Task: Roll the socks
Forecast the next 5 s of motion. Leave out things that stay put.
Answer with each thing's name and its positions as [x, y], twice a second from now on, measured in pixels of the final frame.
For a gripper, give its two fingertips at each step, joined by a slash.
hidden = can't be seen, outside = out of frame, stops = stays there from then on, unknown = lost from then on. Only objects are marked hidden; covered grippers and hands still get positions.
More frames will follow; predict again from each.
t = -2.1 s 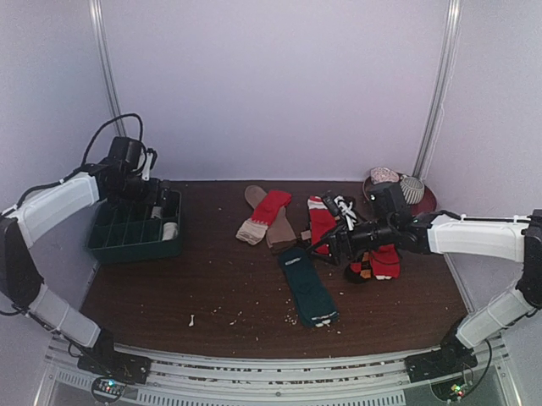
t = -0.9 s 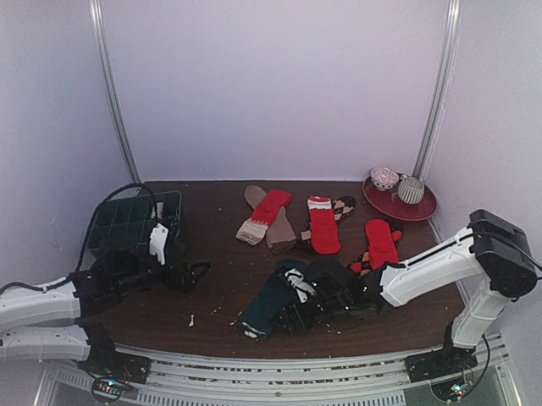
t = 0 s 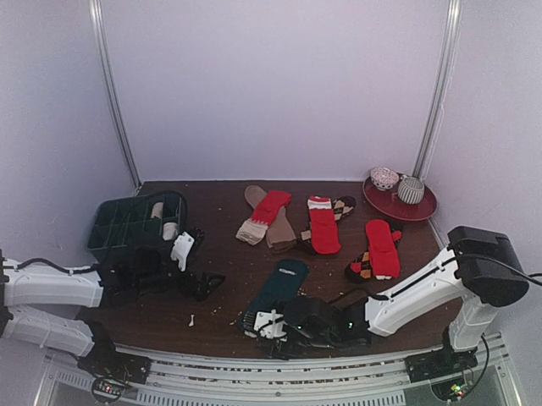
dark green sock: [274, 299] [274, 299] [273, 307] [275, 309] [278, 306] [276, 307] [272, 307] stops
left gripper: [225, 277]/[223, 281] [228, 279]/[225, 283] [236, 295]/[232, 299] [255, 313]/[254, 333] [272, 321]/[270, 353] [273, 327]/[270, 343] [273, 333]/[271, 341] [273, 337]/[271, 342] [274, 339]/[272, 344] [275, 340]/[273, 345] [258, 335]/[257, 341]
right gripper: [253, 333]/[262, 346] [256, 329]/[266, 340] [264, 336]/[271, 346] [270, 340]/[275, 348] [273, 339]/[279, 345] [275, 340]/[280, 346] [284, 323]/[289, 328] [288, 318]/[292, 324] [283, 331]/[288, 339] [279, 341]/[283, 350] [276, 334]/[282, 345]

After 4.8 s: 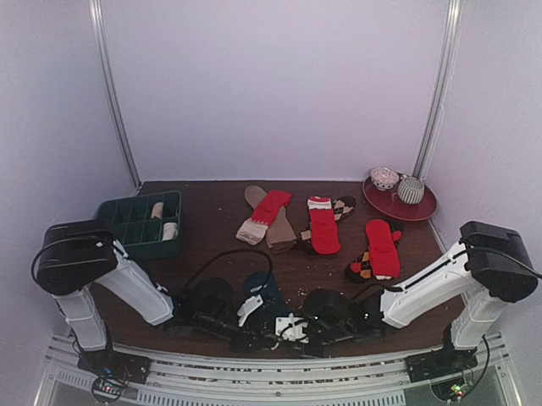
left gripper: [275, 340]/[274, 345] [251, 328]/[252, 343] [254, 322]/[257, 350] [267, 326]/[266, 353] [269, 332]/[266, 346] [270, 343]/[268, 348] [271, 344]/[268, 349] [271, 344]/[268, 349] [271, 344]/[268, 349] [276, 343]/[273, 349] [276, 343]/[274, 348]
right gripper: [275, 340]/[280, 348] [274, 335]/[280, 345] [270, 340]/[277, 347] [270, 342]/[277, 348] [271, 342]/[278, 348] [283, 312]/[287, 318] [281, 334]/[286, 344] [273, 344]/[281, 353] [271, 341]/[278, 350] [282, 332]/[289, 340] [278, 345]/[287, 354]

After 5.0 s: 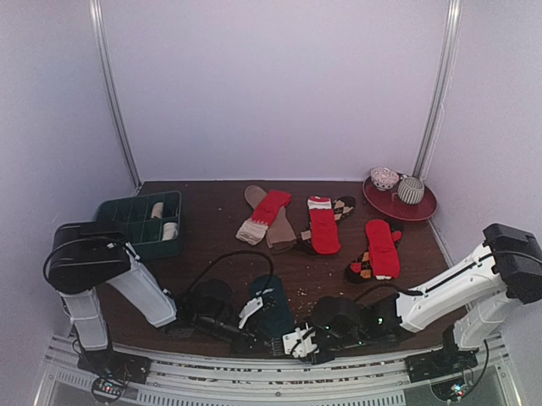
left gripper: [276, 343]/[274, 348] [270, 343]/[268, 348] [247, 323]/[254, 338] [259, 324]/[262, 351] [268, 328]/[268, 357] [271, 331]/[269, 352] [272, 336]/[270, 347] [271, 340]/[269, 346] [270, 341]/[267, 347] [261, 339]/[259, 346] [249, 333]/[254, 344]
right gripper: [278, 346]/[286, 355] [275, 340]/[282, 349] [271, 339]/[276, 347] [271, 340]/[276, 347] [272, 341]/[277, 348] [273, 342]/[278, 348] [276, 339]/[280, 346] [280, 334]/[283, 341] [274, 339]/[281, 348] [271, 339]/[277, 348] [274, 339]/[276, 347]

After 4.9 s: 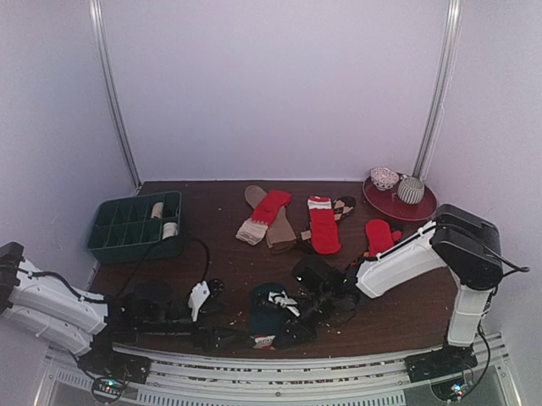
left gripper: [248, 334]/[253, 343] [259, 327]/[264, 348] [265, 327]/[267, 349] [265, 333]/[265, 345] [267, 337]/[264, 343] [268, 338]/[266, 343] [270, 338]/[268, 343] [270, 338]/[267, 343] [269, 338]/[267, 343] [266, 333]/[264, 345] [263, 327]/[261, 347]
right gripper: [274, 339]/[275, 348] [276, 338]/[279, 345] [279, 331]/[283, 336] [283, 313]/[286, 318] [297, 277]/[302, 287] [311, 255]/[319, 276] [294, 314]/[298, 338] [276, 336]/[283, 357] [270, 337]/[277, 350] [269, 334]/[275, 345] [268, 332]/[274, 340]

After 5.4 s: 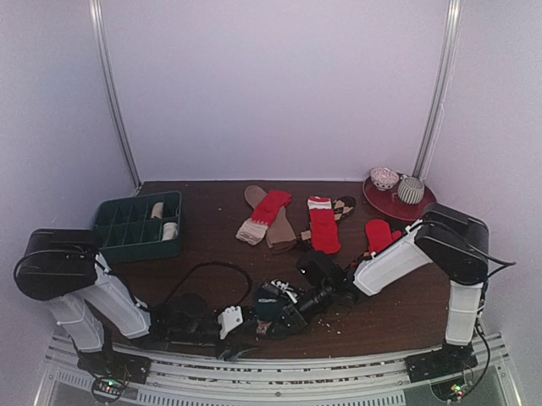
left gripper: [260, 323]/[258, 348] [263, 322]/[261, 338] [265, 321]/[263, 328] [266, 321]/[264, 328] [258, 323]/[256, 334] [255, 312]/[259, 335] [261, 312]/[264, 331] [270, 317]/[270, 326] [272, 318]/[270, 324] [271, 318]/[269, 324] [265, 319]/[262, 326]
right gripper: [268, 330]/[273, 337] [276, 325]/[282, 332] [285, 320]/[292, 327] [278, 321]/[285, 333] [278, 323]/[285, 333] [275, 321]/[282, 330] [280, 320]/[287, 328] [290, 318]/[295, 328] [288, 318]/[293, 327] [276, 322]/[283, 332] [262, 325]/[270, 337]

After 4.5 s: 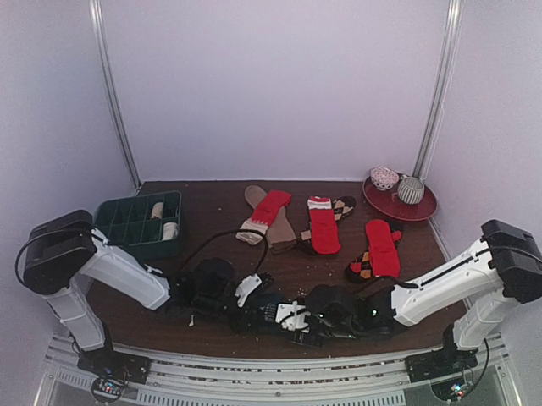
dark green sock: [273, 313] [267, 314] [261, 316] [263, 319] [265, 319] [267, 317] [265, 320] [260, 321] stops
left gripper: [271, 318]/[268, 324] [263, 319]/[261, 326] [256, 318]/[254, 331] [256, 314]/[256, 339] [259, 317]/[258, 336] [262, 321]/[260, 330] [262, 325]/[259, 331] [258, 326]/[255, 332] [251, 312]/[257, 335] [259, 312]/[258, 338] [252, 316]/[257, 339]
right gripper: [274, 322]/[281, 333] [262, 325]/[271, 336] [269, 322]/[276, 332] [272, 323]/[278, 332] [277, 322]/[283, 329] [283, 320]/[288, 325] [272, 324]/[277, 332] [264, 327]/[272, 335] [271, 321]/[277, 329] stops

